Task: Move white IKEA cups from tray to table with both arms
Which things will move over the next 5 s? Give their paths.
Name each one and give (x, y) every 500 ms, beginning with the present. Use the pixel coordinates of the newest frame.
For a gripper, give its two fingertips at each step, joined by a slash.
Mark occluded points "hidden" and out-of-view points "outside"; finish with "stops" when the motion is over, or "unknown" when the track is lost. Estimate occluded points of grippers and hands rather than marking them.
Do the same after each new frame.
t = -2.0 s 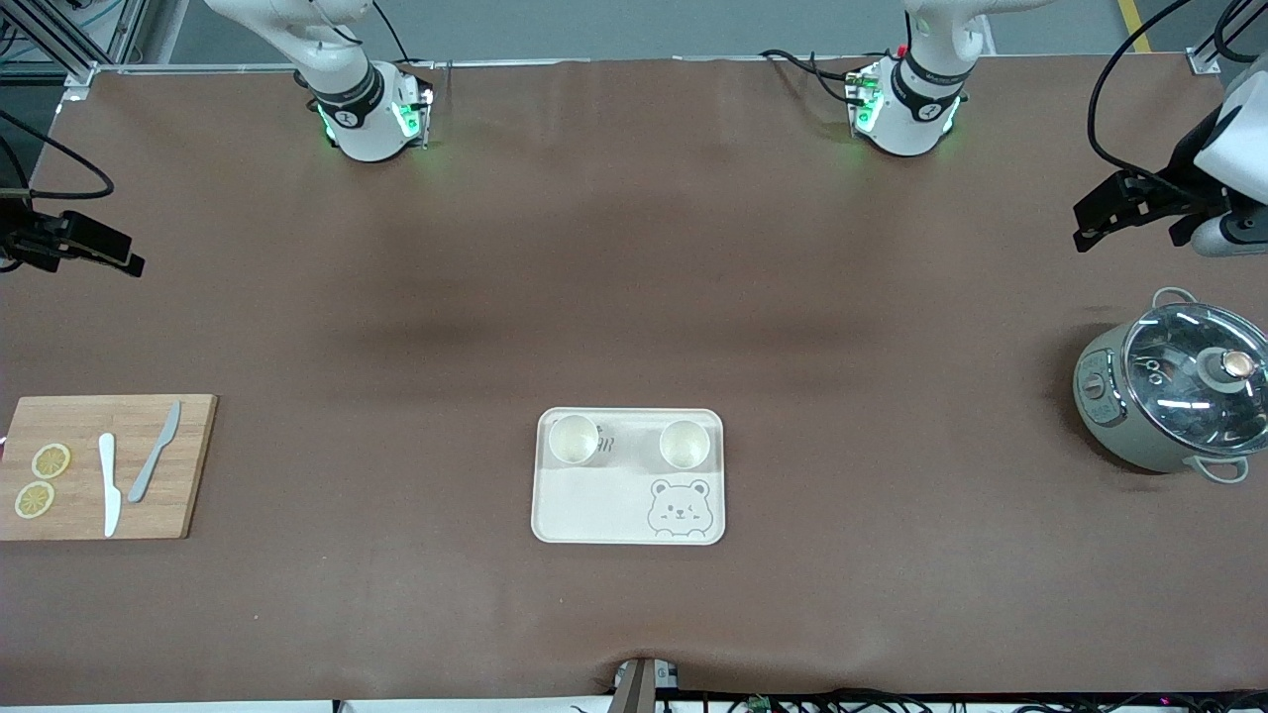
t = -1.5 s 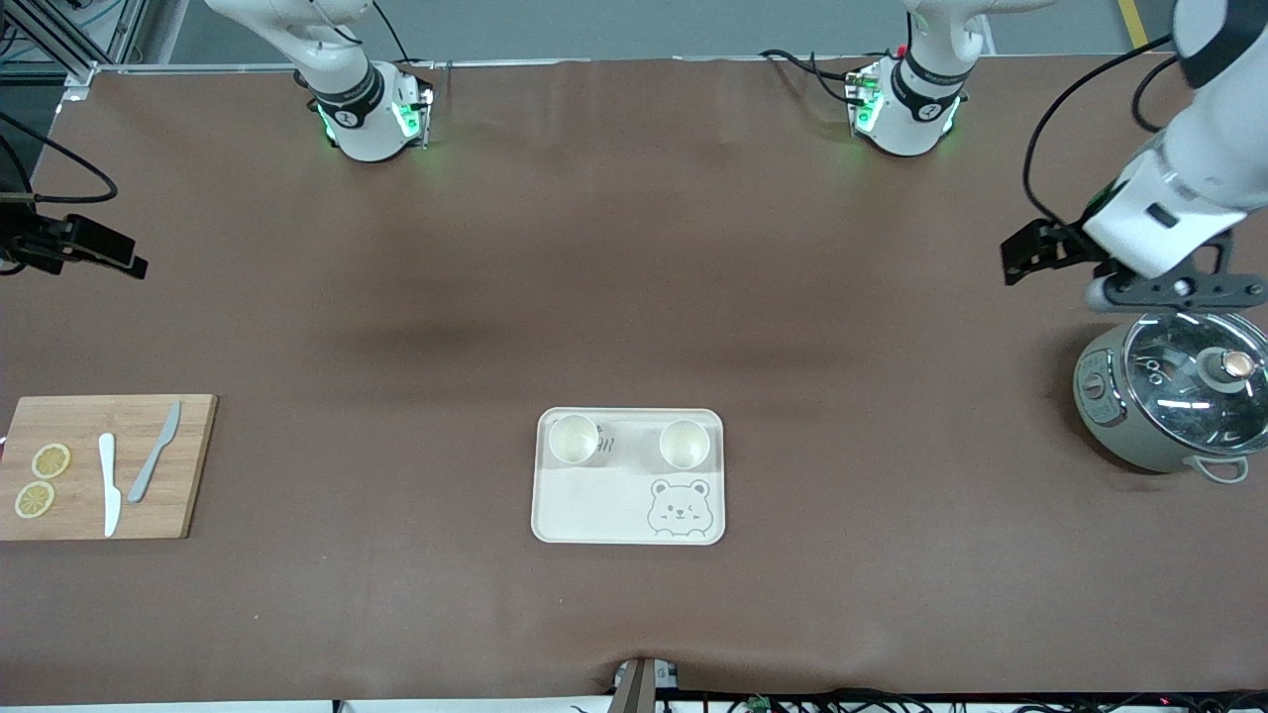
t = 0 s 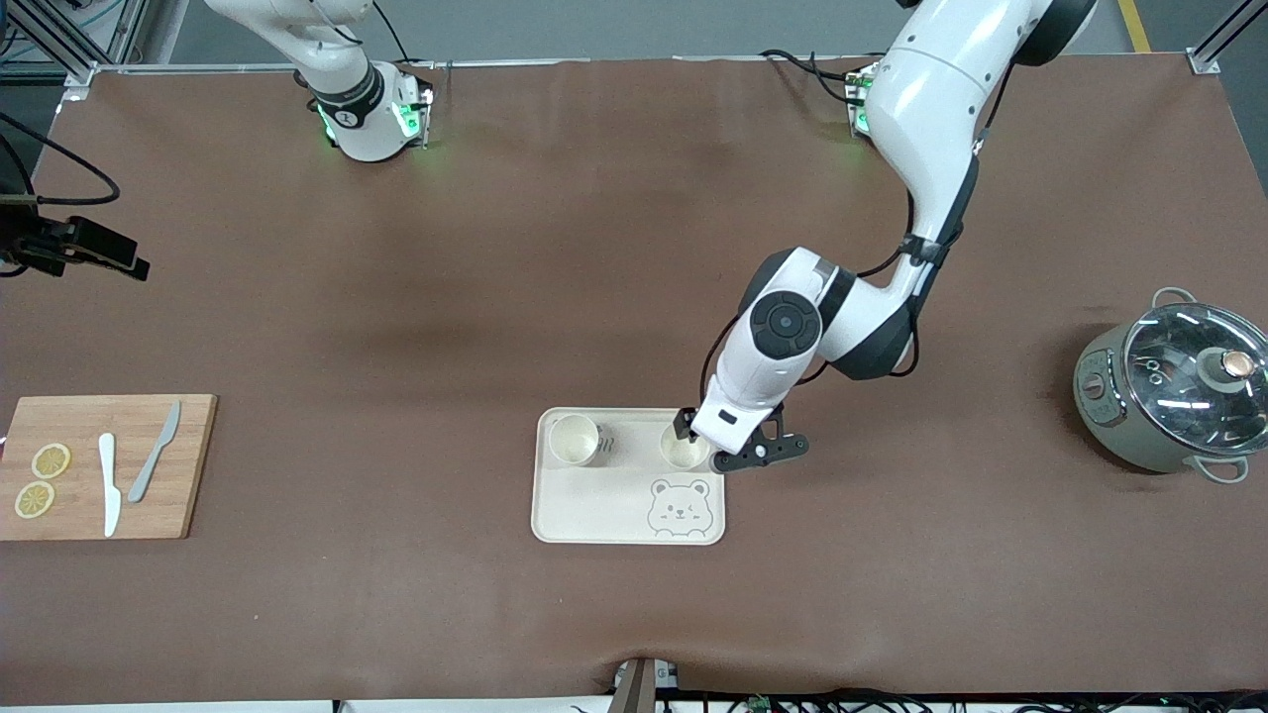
white cup: (684, 444) (684, 444) (685, 446) (699, 455) (797, 462) (905, 447) (916, 428) stops
robot's left gripper: (691, 435)/(742, 425) (688, 448)/(726, 439) (697, 440)/(700, 439) (712, 458)/(713, 457) (815, 461)/(816, 460) (929, 440)/(931, 439) (934, 422)/(935, 421) (927, 420)/(940, 411) (949, 449)/(994, 420) (1013, 455)/(1066, 428) (1039, 453)/(1098, 427)
robot's right gripper: (67, 269)/(144, 273) (66, 269)/(143, 273) (66, 270)/(143, 274) (68, 271)/(145, 275) (72, 277)/(149, 281) (122, 318)/(194, 317) (200, 332)/(267, 340) (328, 346)/(385, 372) (452, 359)/(500, 394) (496, 353)/(542, 390) (514, 366)/(555, 404)

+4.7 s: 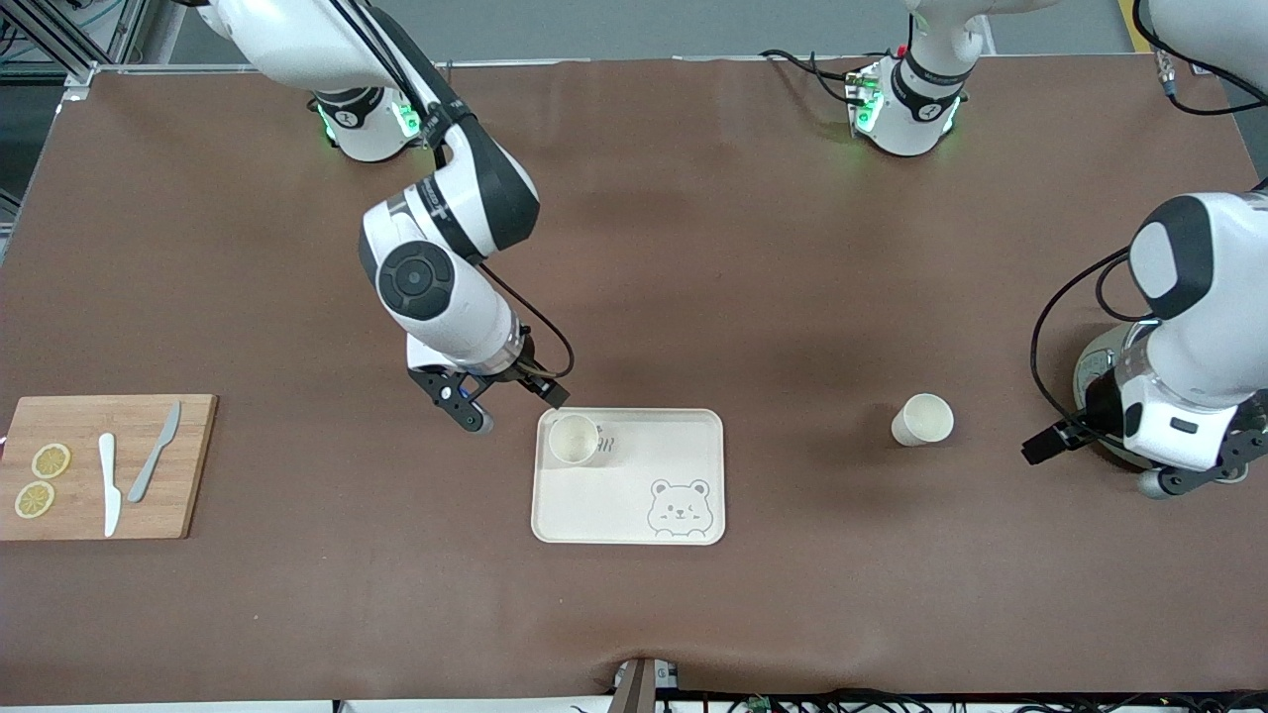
white cup: (575, 440) (575, 440) (575, 440) (575, 440) (575, 440) (531, 420) (468, 391) (389, 362) (323, 342) (300, 332) (297, 327)
robot's left gripper: (1031, 457)/(1087, 430) (1035, 446)/(1095, 420) (1049, 433)/(1110, 406) (1074, 390)/(1144, 368) (1096, 318)/(1180, 310) (1109, 273)/(1198, 272) (1104, 246)/(1195, 245) (1108, 231)/(1197, 229) (1097, 237)/(1185, 235) (1133, 219)/(1227, 217) (1142, 200)/(1235, 196)
robot's right gripper: (513, 358)/(556, 395) (514, 375)/(554, 414) (531, 397)/(561, 431) (541, 409)/(562, 436) (556, 422)/(566, 436) (537, 408)/(538, 408) (450, 378)/(451, 379) (372, 353)/(373, 354) (288, 340)/(289, 340) (265, 332)/(266, 332) (260, 324)/(281, 325)

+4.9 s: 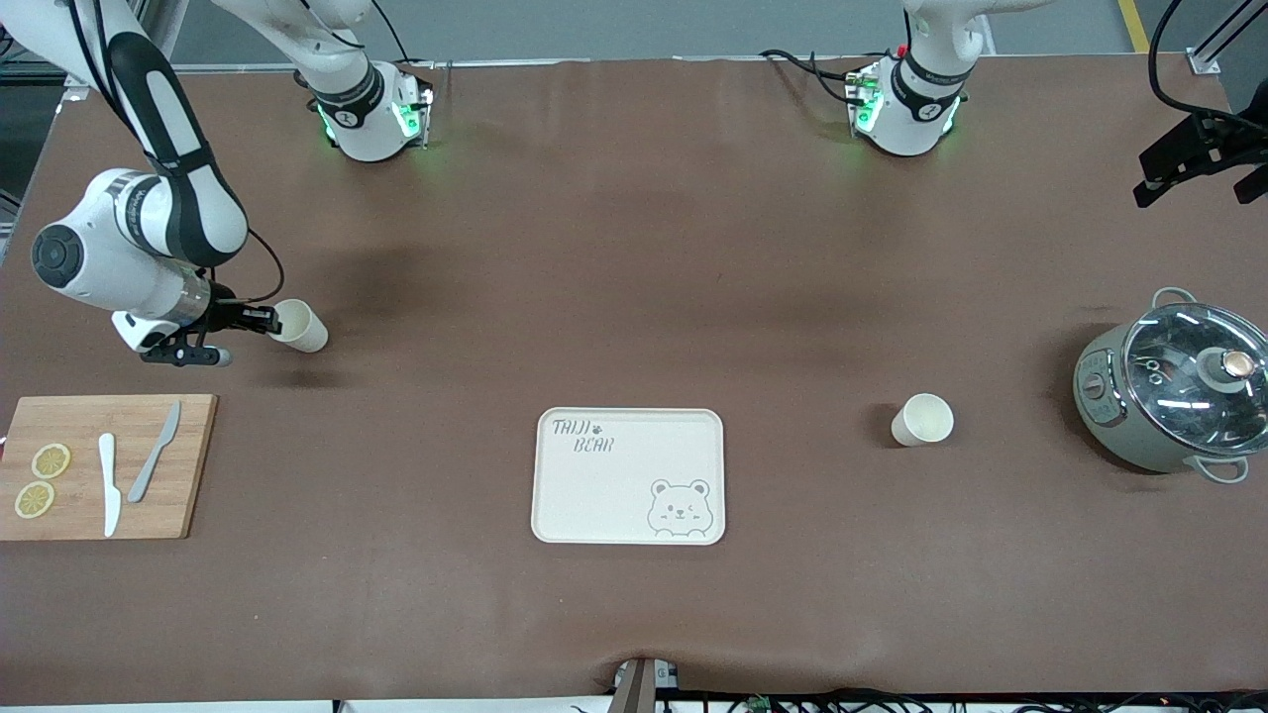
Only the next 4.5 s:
robot's left gripper: (1140, 201)/(1233, 197) (1133, 198)/(1226, 195) (1117, 205)/(1210, 202) (1110, 236)/(1201, 235) (1110, 234)/(1203, 233) (1068, 229)/(1157, 228) (1081, 241)/(1170, 240) (1066, 236)/(1155, 237) (1069, 229)/(1157, 229) (1076, 227)/(1166, 227)
robot's right gripper: (264, 328)/(276, 328) (215, 314)/(263, 311) (122, 303)/(187, 292) (30, 265)/(115, 246) (17, 164)/(104, 160) (41, 166)/(125, 165) (44, 168)/(127, 168) (55, 180)/(138, 179) (48, 194)/(132, 190) (51, 196)/(134, 192)

